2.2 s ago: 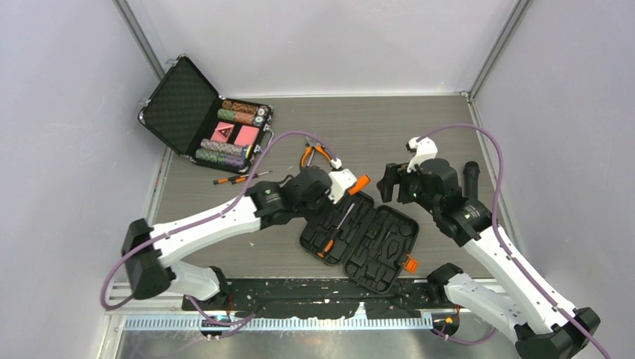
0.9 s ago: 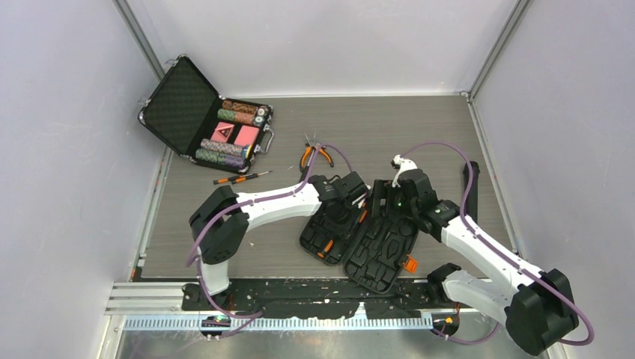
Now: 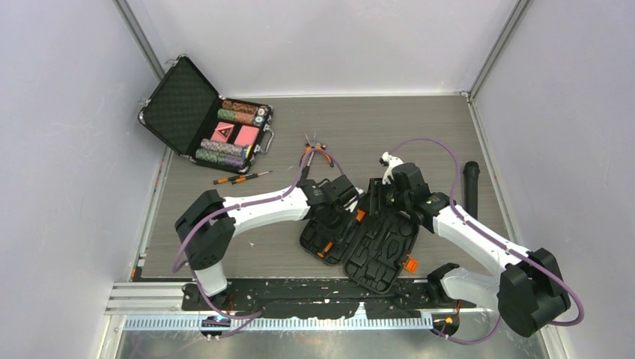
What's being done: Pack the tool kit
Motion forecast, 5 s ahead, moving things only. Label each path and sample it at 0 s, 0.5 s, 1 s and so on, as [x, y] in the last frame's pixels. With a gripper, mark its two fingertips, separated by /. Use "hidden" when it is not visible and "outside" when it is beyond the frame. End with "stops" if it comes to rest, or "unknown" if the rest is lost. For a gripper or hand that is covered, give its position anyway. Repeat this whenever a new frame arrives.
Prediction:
robot's right gripper: [361, 207]/[372, 206] [362, 205]/[373, 204] [371, 197]/[383, 197] [371, 198]/[383, 197] [367, 204]/[376, 203] [364, 211]/[370, 210] [363, 212]/[367, 212] [365, 214]/[367, 214] [363, 212]/[363, 212] stops

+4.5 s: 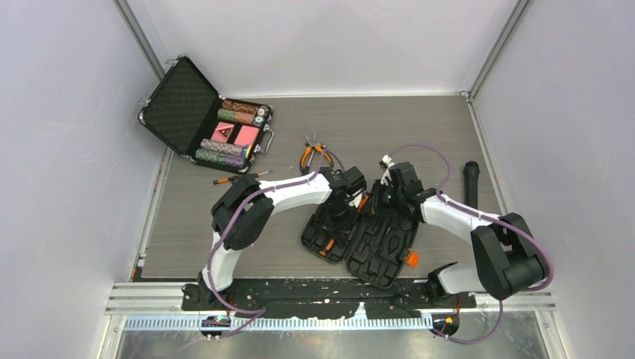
robot's left gripper: [343, 247]/[344, 247] [342, 245]/[347, 246] [345, 232]/[353, 235] [346, 241]/[349, 243] [346, 245]/[347, 246] [344, 236]/[349, 238] [343, 233]/[349, 235] [343, 237]/[346, 239] [346, 240]/[347, 241] [346, 242]/[347, 243] [348, 245]/[349, 245]
robot's right gripper: [361, 211]/[362, 211] [363, 210]/[363, 210] [364, 209]/[364, 209] [365, 209]/[365, 209] [365, 209]/[365, 209] [366, 208]/[366, 208] [365, 197]/[366, 197] [362, 199]/[363, 199] stops

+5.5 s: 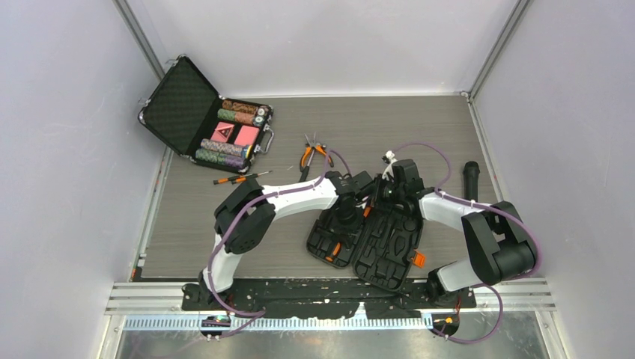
black plastic tool case: [365, 240] [364, 233] [361, 224] [358, 216] stops
screwdriver with thick orange handle: [361, 226] [359, 219] [356, 209] [353, 202] stops
long black and orange screwdriver: [343, 233] [342, 223] [340, 212] [337, 202] stops
robot's left gripper: [350, 247]/[351, 248] [349, 244]/[350, 244] [340, 217]/[341, 217] [339, 210]/[341, 210] [338, 212]/[341, 213] [334, 194]/[343, 197] [339, 213]/[347, 217] [337, 215]/[342, 217] stops
robot's right gripper: [361, 203]/[361, 203] [361, 202]/[361, 202] [365, 180]/[365, 180] [369, 178]/[370, 178] [367, 188]/[368, 188] [368, 184]/[369, 184] [366, 182]/[368, 182] [366, 184]/[367, 185] stops

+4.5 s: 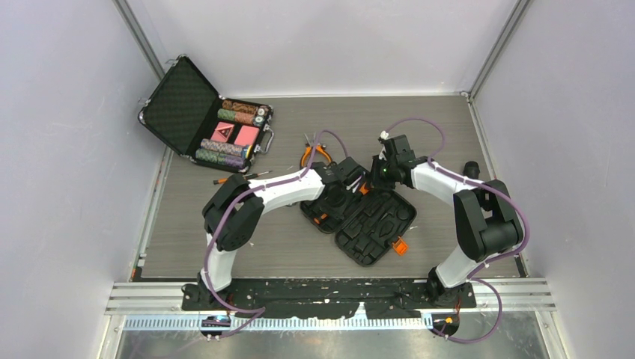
long black and orange screwdriver: [337, 202] [337, 202] [337, 202] [337, 202] [337, 202] [336, 203] [334, 204] [334, 204] [334, 204] [340, 211] [348, 221]
robot's left gripper: [337, 219]/[339, 221] [336, 218]/[340, 219] [337, 218]/[338, 218] [337, 219]/[338, 219] [338, 220]/[338, 220] [337, 221]/[338, 222] [335, 222]/[336, 222] [319, 177]/[334, 180] [301, 193]/[318, 196] [307, 215]/[321, 217] [307, 231]/[324, 235]
robot's right gripper: [366, 188]/[367, 188] [366, 188]/[367, 188] [366, 188]/[367, 188] [366, 188]/[367, 188] [366, 190]/[367, 190] [365, 190]/[366, 190] [360, 188]/[361, 188] [366, 175]/[370, 175] [381, 205]/[395, 207] [382, 206]/[397, 211] [385, 191]/[400, 196]

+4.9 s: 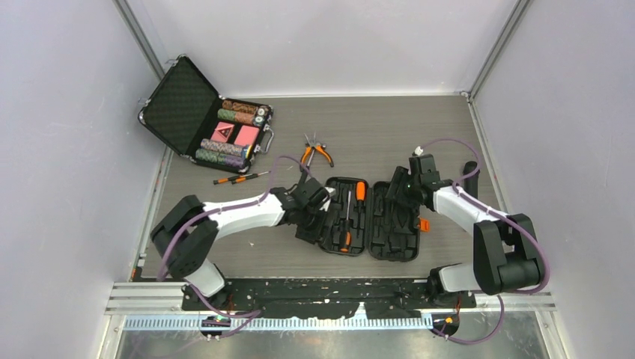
robot's left gripper: [315, 242]/[330, 245] [262, 188]/[287, 187] [252, 160]/[277, 160] [261, 169]/[285, 167] [262, 184]/[286, 180] [240, 188]/[255, 177] [234, 185]/[241, 173] [235, 190]/[240, 181] [233, 188]/[237, 180] [232, 185]/[236, 179] [244, 193]/[248, 189]
robot's right gripper: [386, 196]/[401, 201] [382, 179]/[399, 183] [379, 181]/[395, 183] stops

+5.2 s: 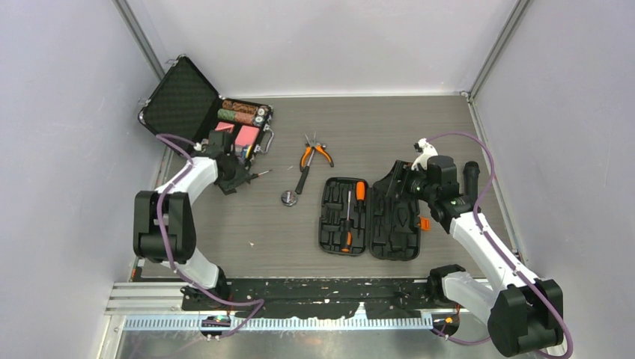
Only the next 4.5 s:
small precision screwdriver: hidden [231, 179] [233, 182] [235, 185] [247, 187] [252, 187] stops
robot's left gripper: [237, 190]/[247, 182] [218, 169]/[243, 164] [227, 173]/[248, 166] [233, 179]/[250, 171] [246, 194]/[264, 186] [249, 200]/[268, 197] [251, 185]/[263, 182] [261, 196]/[273, 193] [264, 195]/[274, 192] [266, 190]/[266, 190]

